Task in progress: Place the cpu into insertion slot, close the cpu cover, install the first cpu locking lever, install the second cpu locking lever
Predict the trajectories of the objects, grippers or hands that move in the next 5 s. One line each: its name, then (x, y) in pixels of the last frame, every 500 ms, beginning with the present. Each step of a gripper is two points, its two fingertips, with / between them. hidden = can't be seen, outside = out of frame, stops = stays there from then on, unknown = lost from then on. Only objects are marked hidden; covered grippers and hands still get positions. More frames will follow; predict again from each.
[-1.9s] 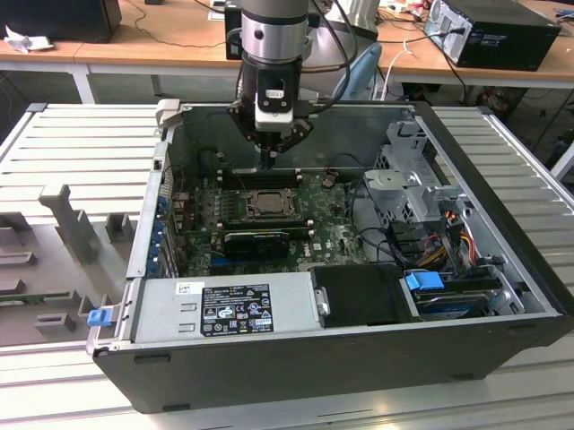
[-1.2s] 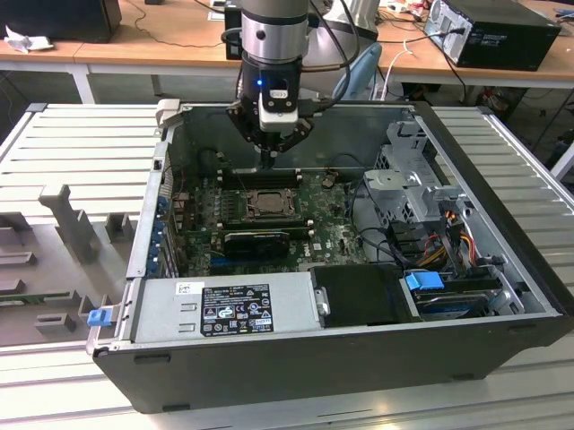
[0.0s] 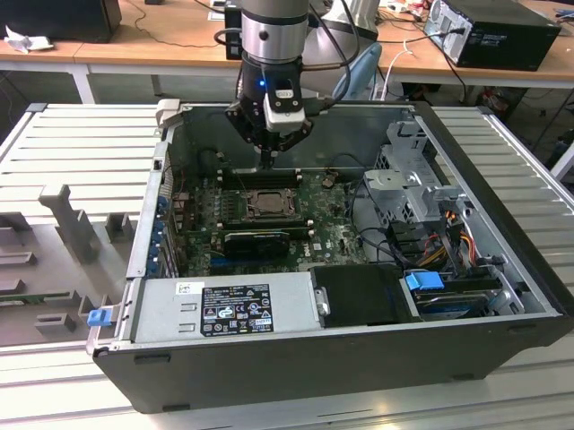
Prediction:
gripper: (267, 169)/(267, 169) (267, 169)/(266, 169) (267, 169)/(266, 169) (266, 169)/(266, 169) (266, 169)/(266, 169) (266, 169)/(266, 169) (266, 169)/(266, 169) (264, 169)/(264, 169) (254, 169)/(253, 169) (246, 170)/(246, 170) (238, 172)/(238, 172)

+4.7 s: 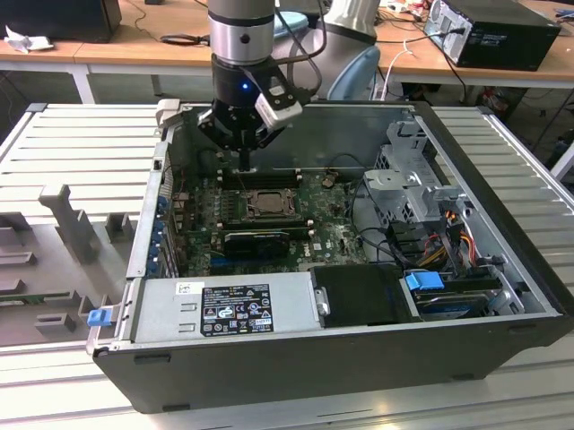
first metal cpu locking lever: (241, 181) (241, 181) (241, 181) (241, 181) (242, 181) (243, 180) (245, 180) (245, 180) (246, 180) (247, 180) (253, 181)
gripper: (244, 170)/(244, 170) (236, 174)/(236, 174) (223, 178)/(222, 178) (220, 174)/(220, 174) (228, 171)/(227, 171) (233, 171)/(232, 171) (235, 171)/(235, 171) (237, 171)/(236, 171) stops

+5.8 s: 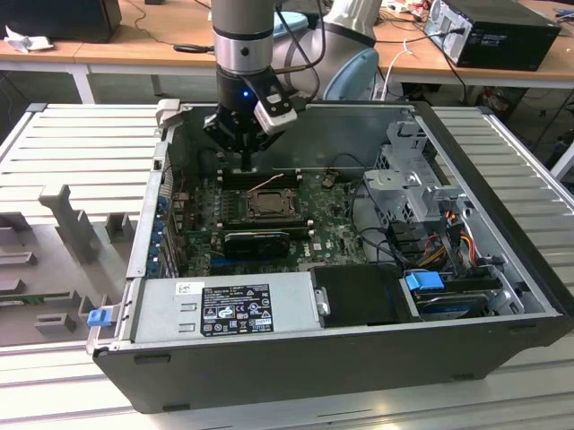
gripper: (245, 171)/(245, 171) (249, 171)/(249, 171) (254, 171)/(253, 171) (255, 171)/(255, 171) (261, 176)/(261, 176) (267, 179)/(266, 179) (269, 179)/(269, 179) stops

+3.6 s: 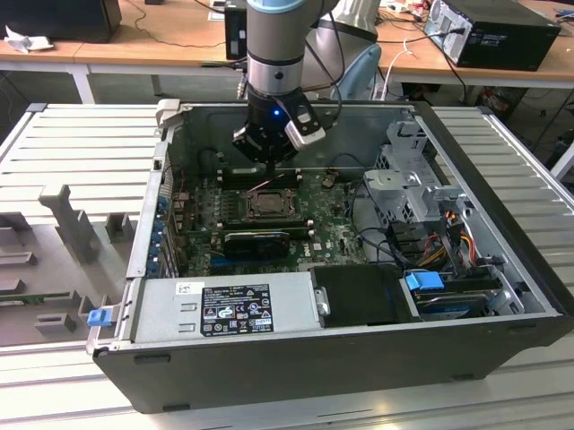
gripper: (269, 179)/(269, 179) (270, 179)/(270, 179) (271, 179)/(270, 179) (271, 180)/(271, 180) (273, 181)/(273, 181) (275, 182)/(275, 182) (276, 184)/(276, 184) (277, 188)/(277, 188) (277, 191)/(277, 191) (277, 189)/(277, 189) (278, 182)/(278, 182)

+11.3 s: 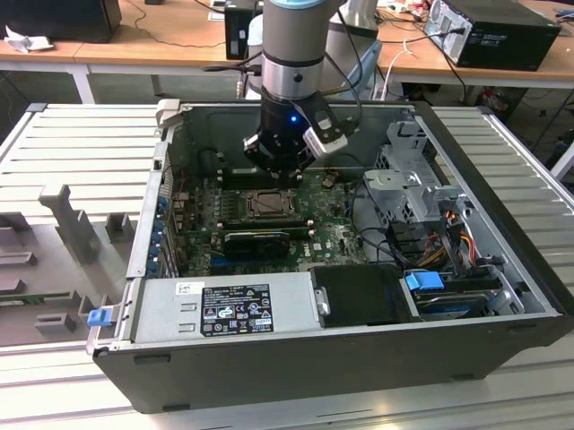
gripper: (282, 190)/(281, 190) (282, 196)/(281, 196) (279, 200)/(279, 200) (280, 206)/(279, 206) (271, 211)/(271, 211) (260, 215)/(259, 215) (253, 222)/(253, 222) (247, 221)/(247, 221) stops

